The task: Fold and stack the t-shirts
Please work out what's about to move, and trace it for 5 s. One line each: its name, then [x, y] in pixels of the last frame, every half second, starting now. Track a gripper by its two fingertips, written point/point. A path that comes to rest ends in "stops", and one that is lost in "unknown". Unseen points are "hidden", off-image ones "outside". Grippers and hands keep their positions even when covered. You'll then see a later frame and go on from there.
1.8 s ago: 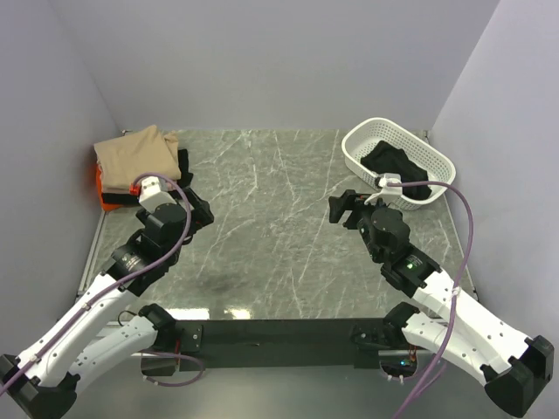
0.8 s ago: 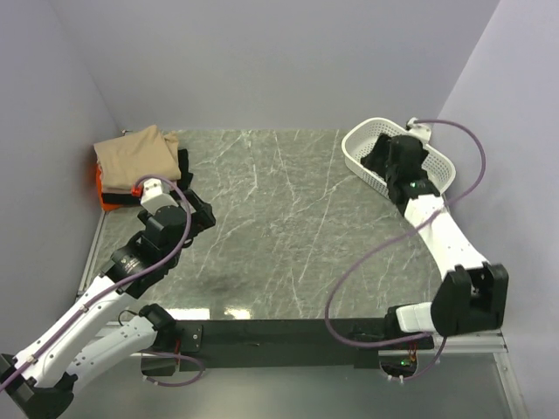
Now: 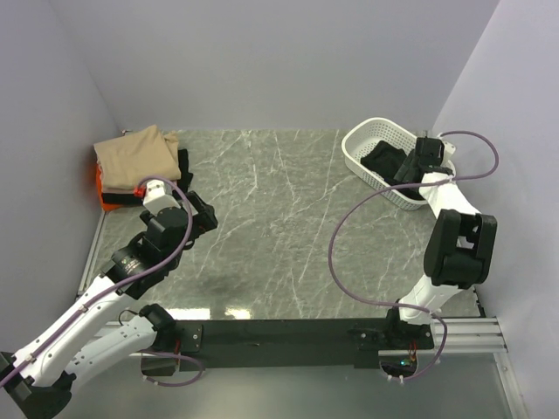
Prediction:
black t-shirt: [396, 169] [396, 169] [384, 166] [344, 187] [312, 178] [298, 194] [289, 225] [286, 233] stops
white perforated basket: [398, 163] [398, 163] [398, 163] [398, 163] [392, 166] [387, 169] stops
robot's left gripper: [182, 219]/[212, 207] [180, 220]/[210, 208] [179, 220]/[209, 207] [177, 220]/[207, 207] [177, 221]/[206, 208] [176, 221]/[206, 208] [178, 221]/[208, 208] [212, 225]/[243, 220] [248, 231]/[278, 231] [264, 224]/[292, 226] [272, 222]/[272, 222]
robot's right gripper: [406, 180]/[426, 192] [417, 180]/[417, 180] [410, 123]/[410, 123] [326, 163]/[326, 163] [282, 144]/[282, 144] [280, 144]/[280, 144] [270, 186]/[287, 178] [314, 216]/[333, 217] [322, 222]/[340, 224] [330, 219]/[347, 223] [337, 222]/[338, 222]

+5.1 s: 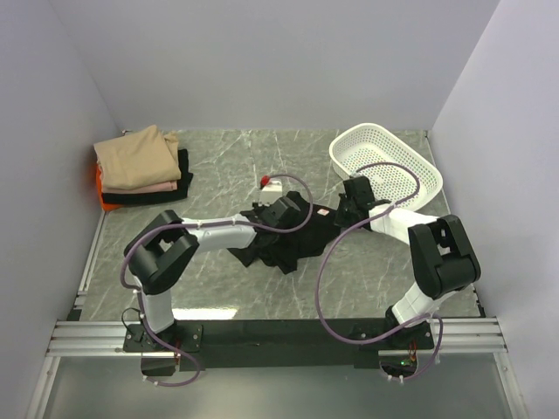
black t-shirt: [286, 233] [285, 222] [283, 225] [279, 241] [279, 241] [279, 241] [279, 238] stops
robot's left gripper: [266, 220]/[266, 220] [213, 191]/[213, 191] [175, 208]/[194, 198] [188, 238]/[204, 232] [205, 256]/[218, 250] [208, 256]/[216, 253] [211, 233]/[211, 233] [204, 218]/[214, 215] [199, 224]/[208, 220] [205, 232]/[214, 228] [204, 228]/[209, 226]
robot's right gripper: [337, 223]/[337, 223] [358, 188]/[358, 188] [364, 204]/[364, 204] [350, 209]/[350, 209] [347, 207]/[347, 207] [347, 208]/[347, 208] [354, 207]/[354, 207] [350, 204]/[350, 204] stops

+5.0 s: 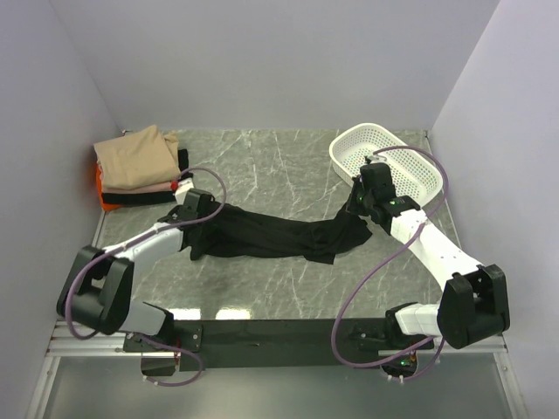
robot's left gripper: [203, 227]/[208, 225] [201, 224]/[206, 222] [203, 231]/[211, 228] [205, 230]/[209, 229] [204, 223]/[204, 223] [189, 201]/[189, 201] [194, 207]/[194, 207] [197, 203]/[207, 198] [196, 225]/[207, 221] [193, 221]/[204, 215] [197, 231]/[207, 226]
robot's right gripper: [349, 204]/[349, 204] [350, 204]/[350, 204] [350, 206]/[350, 206] [350, 206]/[350, 206] [351, 206]/[351, 206] [367, 206]/[367, 206] [370, 209]/[370, 209] [355, 211]/[355, 211] stops

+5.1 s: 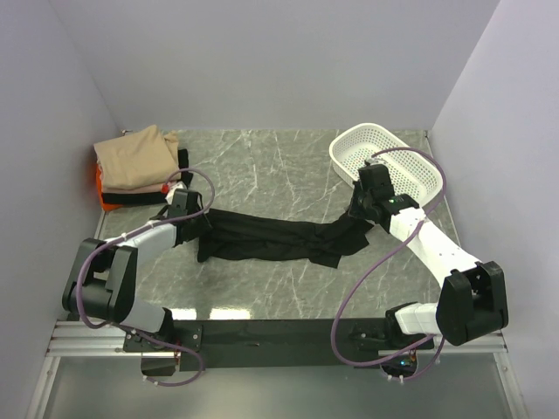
black t-shirt: [282, 237] [282, 237] [278, 234] [270, 222] [267, 215] [266, 236] stops
robot's left gripper: [198, 232]/[208, 226] [199, 228]/[206, 224] [194, 217]/[195, 217] [167, 178]/[168, 178] [151, 177]/[151, 177] [169, 210]/[170, 210] [170, 206]/[171, 206] stops
robot's right gripper: [353, 209]/[353, 209] [354, 209]/[354, 209] [354, 210]/[354, 210] [366, 182]/[366, 182] [373, 188]/[373, 188] [328, 217]/[346, 218] [328, 230]/[342, 232] [327, 241]/[341, 243] [330, 243]/[334, 244] [337, 239]/[337, 239] [339, 222]/[339, 222]

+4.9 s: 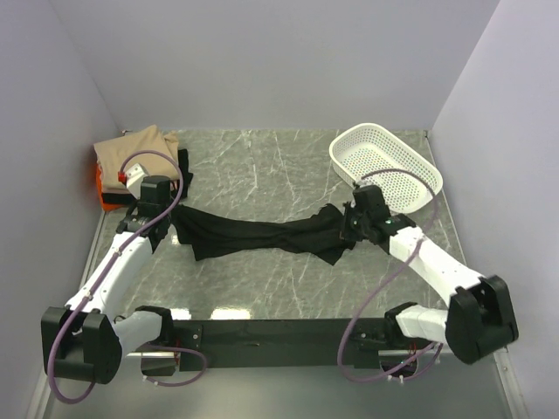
black t-shirt: [266, 235] [275, 223] [276, 224] [273, 231] [273, 231] [273, 231] [273, 233] [273, 233] [273, 233] [271, 225] [277, 209]
robot's left gripper: [171, 205]/[172, 205] [172, 204]/[180, 198] [184, 209]/[195, 203] [203, 197]/[213, 192] [206, 200]/[215, 197] [208, 207]/[214, 204] [205, 212]/[212, 208] [205, 212]/[212, 209] [210, 213]/[210, 213] [195, 178]/[195, 178] [161, 155]/[161, 155]
robot's right gripper: [339, 232]/[339, 232] [348, 169]/[348, 169] [360, 176]/[360, 176] [363, 203]/[363, 203] [365, 203]/[365, 203] [366, 203]/[366, 203] [365, 205]/[365, 205] [364, 206]/[364, 206] [364, 207]/[364, 207] [367, 199]/[367, 199] [397, 161]/[397, 161]

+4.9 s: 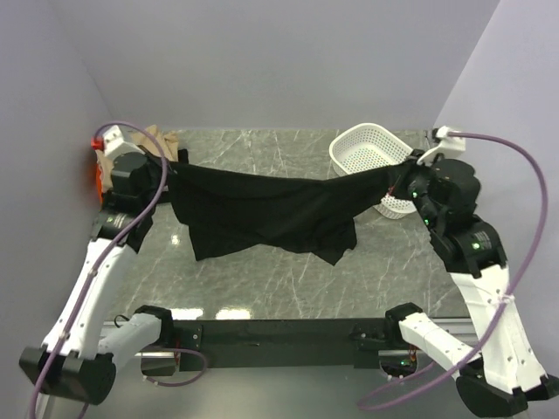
black t-shirt: [274, 210] [292, 197] [299, 208] [282, 199] [273, 132] [269, 168] [267, 199] stops
robot's left gripper: [166, 159]/[166, 159] [127, 143]/[127, 143] [135, 141]/[135, 141] [186, 123]/[186, 123] [143, 76]/[143, 76] [171, 206]/[174, 204] [156, 213]/[165, 206] [210, 215]/[220, 211] [229, 216]/[239, 213] [229, 217]/[239, 214] [218, 221]/[229, 218]
robot's right gripper: [392, 166]/[392, 166] [460, 154]/[460, 154] [474, 150]/[474, 150] [365, 97]/[365, 97] [391, 56]/[391, 56] [352, 211]/[352, 211] [353, 232]/[353, 232] [363, 236]/[383, 244] [342, 231]/[358, 236] [321, 191]/[336, 195] [336, 171]/[350, 177]

